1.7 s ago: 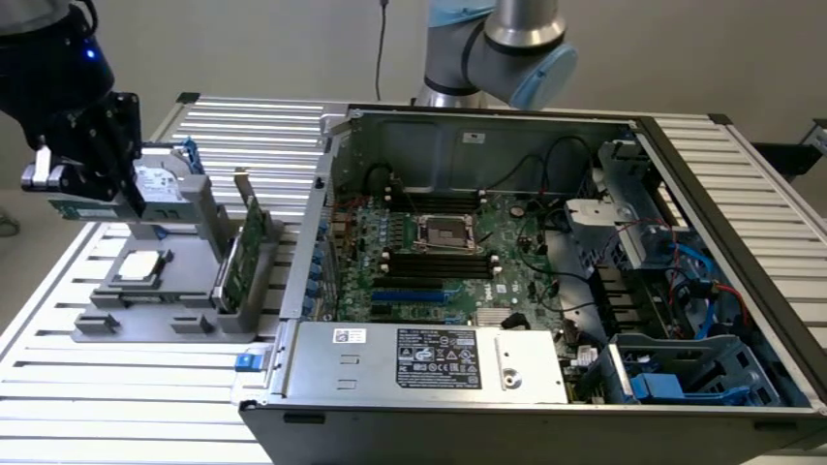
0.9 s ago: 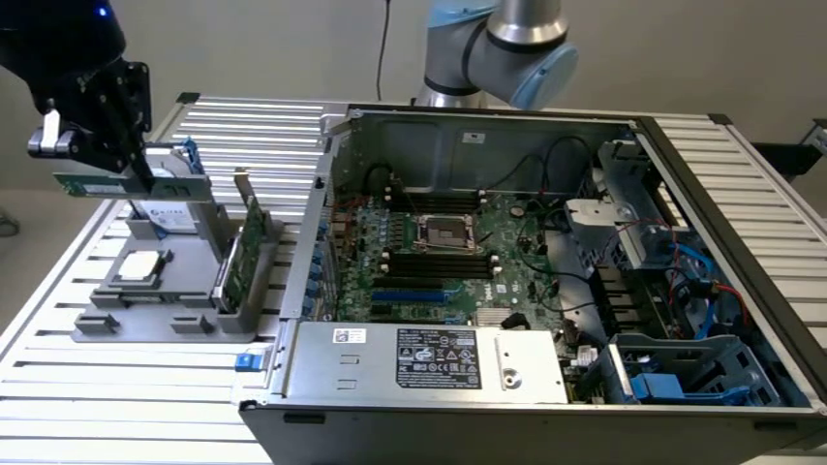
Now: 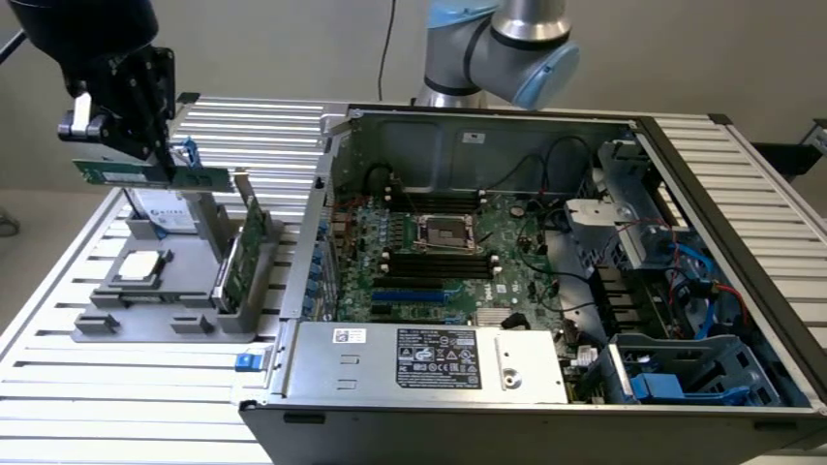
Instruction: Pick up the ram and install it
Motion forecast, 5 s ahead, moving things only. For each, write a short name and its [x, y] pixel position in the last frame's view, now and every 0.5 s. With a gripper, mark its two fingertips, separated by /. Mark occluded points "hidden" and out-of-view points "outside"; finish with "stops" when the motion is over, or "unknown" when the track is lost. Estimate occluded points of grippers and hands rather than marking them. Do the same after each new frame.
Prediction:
green RAM stick: [152, 176] [166, 169] [180, 163] [194, 157] [213, 154] [235, 151] [258, 148] [282, 144] [306, 141] [331, 138] [357, 135]
gripper: [164, 172]/[163, 174] [177, 166]/[176, 168] [191, 159]/[190, 162] [205, 153]/[204, 156] [226, 150]/[225, 153] [248, 148]/[247, 150] [270, 145]/[269, 148] [294, 142]/[294, 144] [318, 138]/[318, 141] [343, 135]/[342, 138] [368, 133]/[368, 135]

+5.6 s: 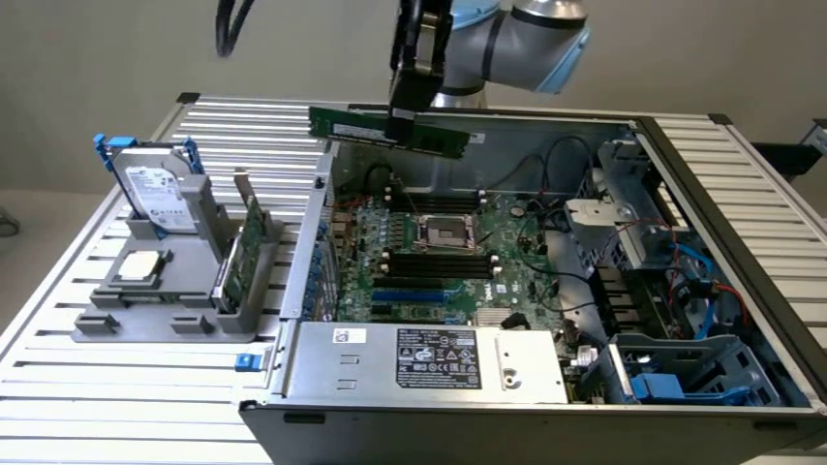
green RAM stick: [389, 132] [416, 132] [436, 132] [446, 132] [452, 134] [454, 134] [453, 135] [453, 138] [453, 141] stops
gripper: [399, 130]/[399, 132] [426, 129]/[426, 132] [446, 129]/[446, 131] [456, 130]/[456, 132] [461, 131]/[462, 133] [462, 131]/[463, 133] [461, 131]/[461, 133] [459, 133]/[460, 135] [458, 137]/[458, 139] stops

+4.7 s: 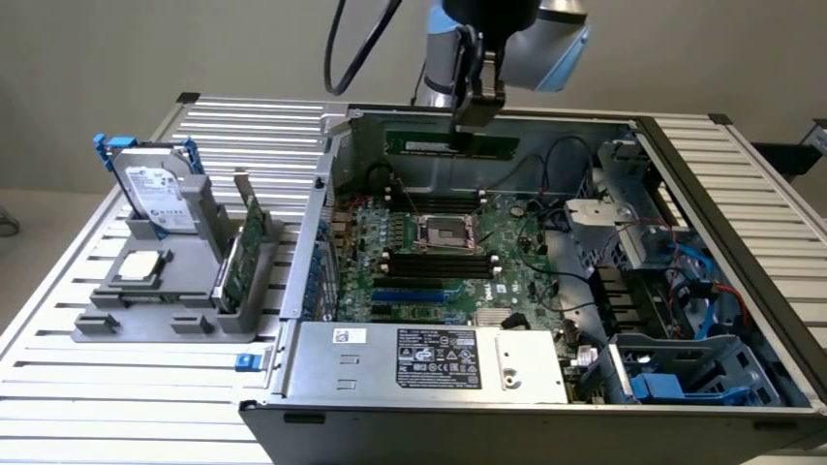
green RAM stick: [452, 145] [456, 148] [459, 151] [460, 155] [460, 162] [459, 168] [458, 175] [458, 182] [457, 187] [457, 190] [457, 194]
gripper: [458, 142]/[458, 144] [462, 144]/[462, 146] [465, 147]/[466, 149] [466, 153]/[467, 155] [465, 160]/[466, 162] [464, 166]/[465, 168] [464, 173]/[464, 175] [464, 180]/[464, 182] [464, 186]/[464, 188] [463, 192]/[463, 194] [463, 194]/[463, 196]

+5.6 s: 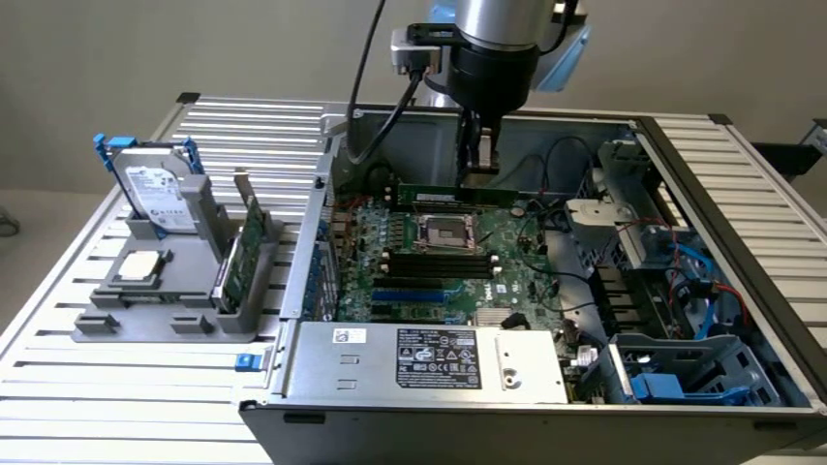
green RAM stick: [456, 198] [452, 200] [448, 202] [446, 206] [446, 212] [445, 217] [445, 223] [445, 229] [445, 234] [444, 240] [444, 247]
gripper: [463, 194]/[463, 196] [463, 194]/[463, 196] [454, 198]/[454, 200] [450, 204]/[450, 206] [449, 210]/[449, 212] [449, 215]/[449, 217] [450, 221]/[450, 223] [451, 226]/[451, 228] [450, 232]/[450, 234] [449, 238]/[450, 240] [449, 245]/[449, 247]

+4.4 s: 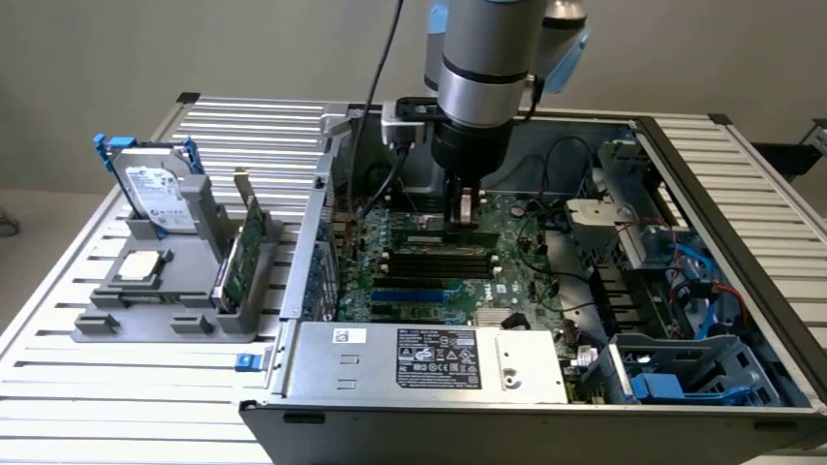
green RAM stick: [445, 239] [444, 246] [443, 253] [442, 256] [441, 257] stops
gripper: [450, 236]/[450, 239] [449, 244]/[449, 246] [449, 251]/[449, 253] [448, 253]/[448, 255] stops

